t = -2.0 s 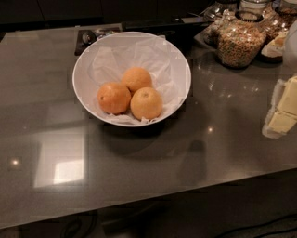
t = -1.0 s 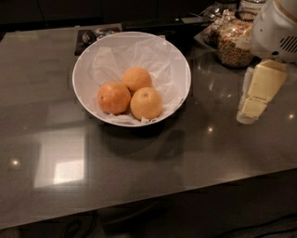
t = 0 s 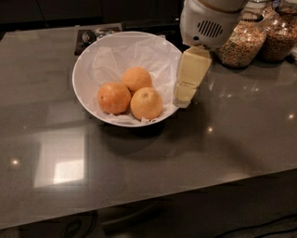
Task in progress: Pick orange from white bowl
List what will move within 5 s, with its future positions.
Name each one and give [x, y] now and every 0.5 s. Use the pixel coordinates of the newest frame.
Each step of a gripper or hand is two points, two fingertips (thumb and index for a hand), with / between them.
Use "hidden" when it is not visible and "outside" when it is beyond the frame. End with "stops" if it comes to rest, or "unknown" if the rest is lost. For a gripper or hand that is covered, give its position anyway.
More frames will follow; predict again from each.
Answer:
robot gripper: [180, 105]/[185, 41] [159, 104]/[166, 46] [146, 104]/[151, 51] [140, 107]/[145, 56] [139, 108]/[144, 60] [141, 108]/[145, 63] [142, 109]/[146, 66] [143, 110]/[146, 68] [142, 112]/[145, 72] [142, 115]/[145, 75] [144, 117]/[146, 79]

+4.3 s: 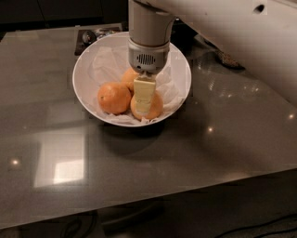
robot gripper: [142, 114]/[145, 74] [143, 116]/[146, 78] [144, 118]/[147, 81] [145, 116]/[147, 86] [145, 116]/[147, 89] [147, 110]/[148, 89] [152, 93]/[153, 87] [156, 92]/[157, 87] [156, 92]/[157, 87] [156, 92]/[157, 87] [156, 106]/[156, 74]
human hand on the right: outside outside outside outside outside outside outside outside outside [140, 5]/[143, 9] [132, 8]/[136, 14]

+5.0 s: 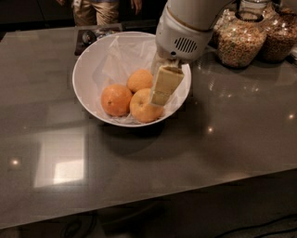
robot gripper: [156, 106]/[156, 74] [152, 118]/[156, 63] [149, 119]/[154, 62] [145, 114]/[151, 65] [143, 114]/[149, 70] [142, 116]/[148, 75] [142, 119]/[148, 80] [142, 121]/[148, 84] [141, 122]/[146, 89] [140, 123]/[145, 93] [140, 121]/[145, 90]
human hand on the left: [65, 2]/[62, 5] [77, 7]/[75, 13] [88, 17]/[84, 24] [97, 30]/[93, 35] [101, 34]/[96, 39] stops
human hand on the right: [132, 8]/[136, 14] [131, 17]/[135, 22] [151, 20]/[155, 24] [181, 20]/[185, 23] [190, 21]/[195, 23] [190, 21]/[195, 23] outside outside outside outside outside

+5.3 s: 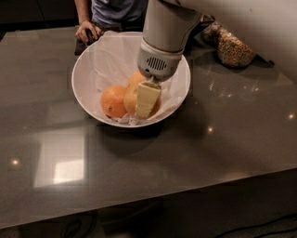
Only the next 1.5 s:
yellowish orange: [142, 99] [140, 93] [141, 89] [142, 87]
robot gripper: [141, 119]/[144, 87] [141, 114]/[145, 80] [145, 116]/[147, 73] [148, 119]/[149, 69]

